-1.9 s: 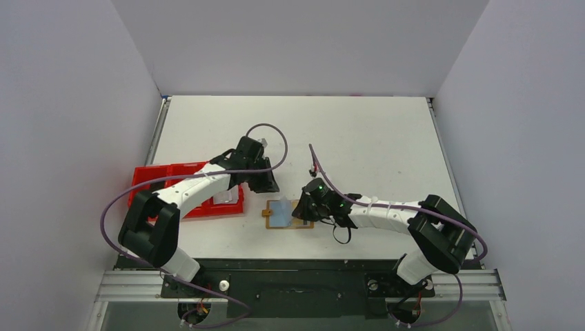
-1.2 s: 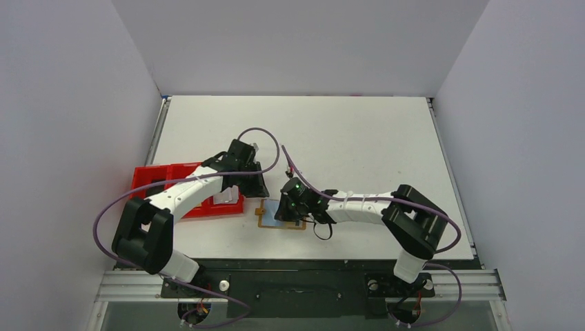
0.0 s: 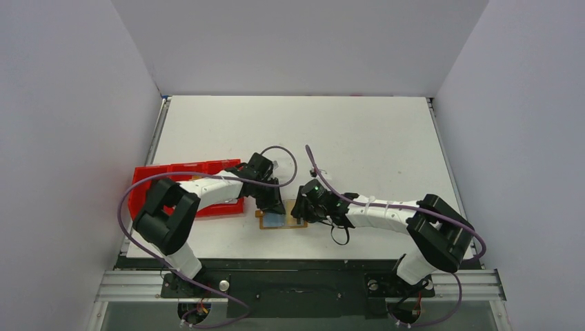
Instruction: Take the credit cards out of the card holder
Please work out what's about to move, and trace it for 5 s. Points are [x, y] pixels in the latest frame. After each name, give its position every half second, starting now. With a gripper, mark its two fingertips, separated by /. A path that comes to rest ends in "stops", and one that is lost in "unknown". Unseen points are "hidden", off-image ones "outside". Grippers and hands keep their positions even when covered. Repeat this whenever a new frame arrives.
gold credit card: [292, 214] [292, 214] [292, 214] [291, 214] [291, 215] [287, 214] [285, 215] [284, 215] stops
robot's left gripper: [282, 212]/[284, 211] [285, 213]/[288, 212] [286, 214]/[289, 213] [286, 215]/[289, 214] [287, 215]/[288, 214] [283, 214]/[284, 214] [281, 215]/[282, 215] [279, 217]/[280, 216] [277, 216]/[278, 216] [275, 215]/[276, 215] [271, 217]/[272, 217]

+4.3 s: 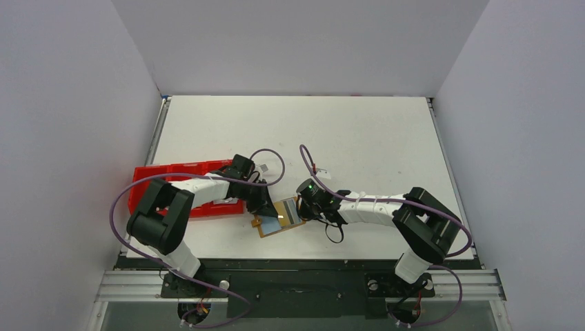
gold credit card: [282, 215] [280, 215] [278, 214] [276, 214] [274, 214] [270, 214] [266, 213] [264, 211] [264, 211] [267, 210] [269, 209]
robot's left gripper: [277, 215]/[278, 215] [272, 216]/[273, 216] [270, 218]/[270, 217] [270, 215]/[271, 215] [267, 213]/[268, 212] [272, 206]/[273, 206] [265, 205]/[268, 204] [253, 210]/[265, 209] [256, 210]/[268, 208] [260, 210]/[265, 208] [263, 211]/[266, 210]
robot's right gripper: [300, 211]/[302, 212] [300, 211]/[302, 212] [302, 214]/[307, 214] [303, 214]/[311, 214] [302, 213]/[312, 213] [288, 205]/[304, 209] [286, 199]/[302, 205] [285, 200]/[301, 206] [275, 200]/[285, 205] [271, 204]/[277, 209] [273, 208]/[280, 213]

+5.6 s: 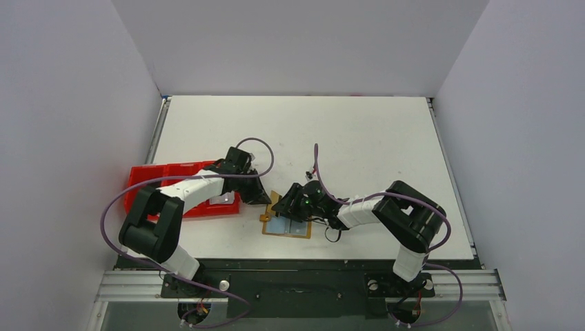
gold credit card: [273, 204] [275, 204] [275, 204] [260, 186] hidden [188, 189] [187, 193] stops
robot's left gripper: [270, 202]/[271, 202] [272, 203]/[274, 202] [273, 205]/[275, 204] [272, 196]/[273, 196] [223, 170]/[224, 169] [176, 180]/[177, 179] [182, 187]/[183, 187] [180, 191]/[191, 189] [205, 179]/[221, 176] [252, 203]/[265, 204] [260, 216]/[264, 216]
robot's right gripper: [272, 208]/[280, 213] [275, 211]/[278, 213] [276, 213]/[278, 214] [274, 200]/[285, 205] [283, 194]/[299, 198] [293, 199]/[310, 202] [300, 201]/[317, 204] [304, 201]/[322, 204] [306, 203]/[325, 207] [306, 205]/[324, 210] [305, 208]/[324, 213]

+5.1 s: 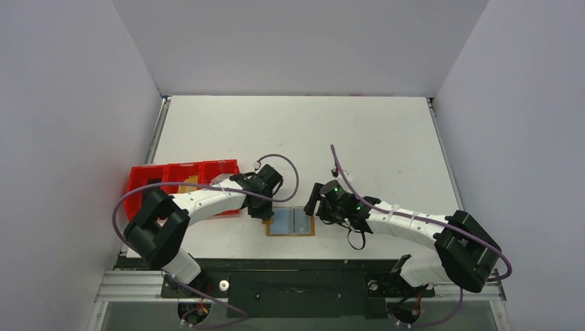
tan card holder with blue sleeves: [290, 221] [303, 222] stops
black credit card: [303, 220] [315, 222] [319, 222] [318, 222] [314, 222] [312, 222] stops
robot's left gripper: [264, 217]/[267, 217] [278, 218]/[280, 218] [282, 219]/[283, 219] [282, 219]/[283, 219] [282, 219]/[283, 219] [282, 219]/[283, 219] [280, 220]/[282, 220] [285, 209]/[289, 208] [295, 220]/[298, 219] stops
robot's right gripper: [305, 209]/[324, 214] [307, 211]/[325, 215] [310, 213]/[327, 217] [313, 213]/[325, 217] [303, 217]/[318, 219] [297, 216]/[317, 219] [295, 211]/[313, 217] [294, 209]/[312, 216] [298, 209]/[315, 217] [308, 214]/[320, 219] [314, 219]/[318, 220]

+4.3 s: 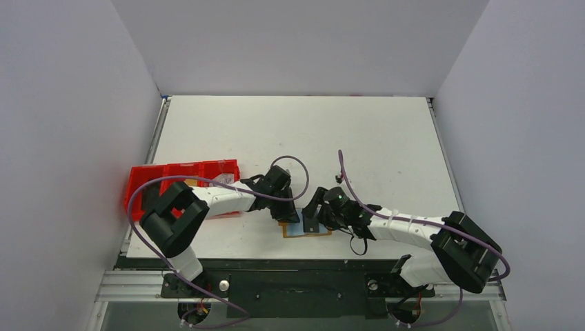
black credit card: [311, 220] [309, 220] [308, 220] [306, 219] [306, 219] [306, 219] [304, 218] [301, 218] [300, 218] stops
robot's right gripper: [303, 212]/[320, 218] [313, 219]/[319, 221] [314, 219]/[317, 220] [312, 218]/[314, 219] [312, 218]/[314, 219] [312, 218]/[314, 219] [312, 217]/[313, 218] [309, 216]/[311, 217] stops

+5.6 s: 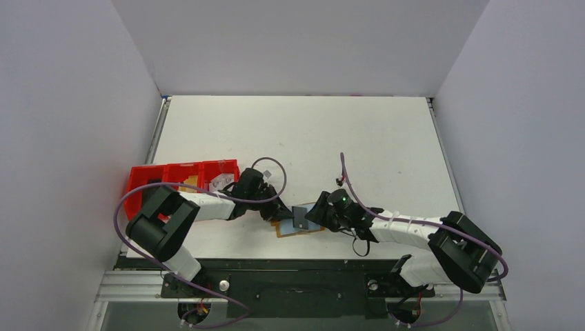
black credit card: [300, 218] [301, 216] [295, 216] [284, 214] [274, 207] [261, 196] [249, 187] hidden hidden hidden hidden
robot's left gripper: [293, 216]/[294, 215] [295, 212]/[296, 212] [289, 212]/[290, 212] [278, 211]/[279, 210] [270, 203]/[271, 203] [258, 195]/[259, 195] [233, 181]/[234, 181] [183, 170]/[184, 169] [154, 174]/[155, 174] [150, 182]/[152, 182] [145, 183]/[155, 180]
robot's right gripper: [306, 217]/[316, 221] [306, 218]/[312, 222] [310, 221]/[313, 222] [313, 220]/[315, 221] [317, 219]/[320, 220] [314, 207]/[323, 210] [314, 205]/[327, 209] [311, 206]/[324, 208] [316, 213]/[330, 214] [320, 216]/[334, 217] [319, 216]/[336, 217]

